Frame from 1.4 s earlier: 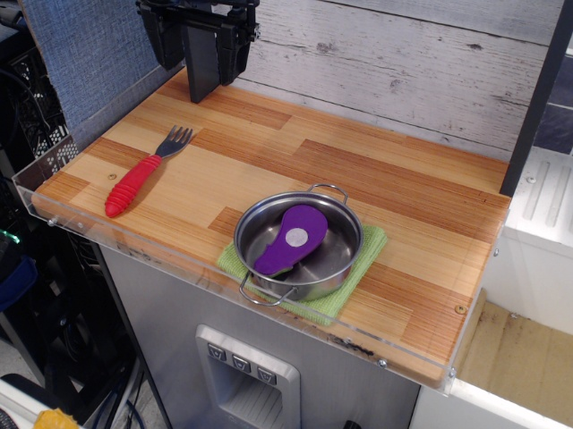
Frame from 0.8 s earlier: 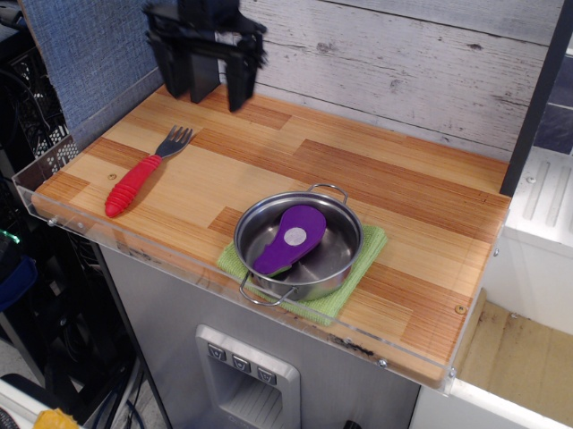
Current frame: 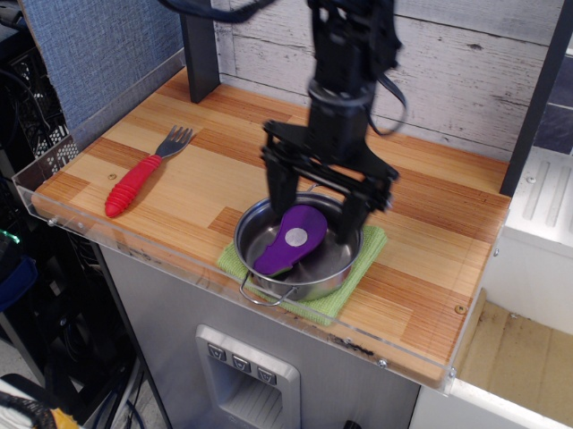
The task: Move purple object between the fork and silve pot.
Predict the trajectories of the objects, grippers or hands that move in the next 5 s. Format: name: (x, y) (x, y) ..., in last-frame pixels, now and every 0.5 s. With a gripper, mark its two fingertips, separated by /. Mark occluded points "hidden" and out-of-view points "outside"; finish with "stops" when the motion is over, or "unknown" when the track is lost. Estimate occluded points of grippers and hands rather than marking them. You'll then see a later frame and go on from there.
purple toy eggplant half: (293, 240) (293, 241) (294, 242) (288, 234) (255, 188) (182, 197) (174, 202) (186, 197) (194, 199) stops
black robot gripper: (281, 214)/(344, 241) (278, 225)/(333, 253) (274, 236)/(321, 264) (265, 236)/(307, 263) (236, 191)/(281, 210) (162, 202)/(207, 217) (153, 210)/(195, 224) (167, 203)/(209, 218) (172, 198)/(219, 212) (171, 170)/(228, 186) (173, 129)/(231, 145)

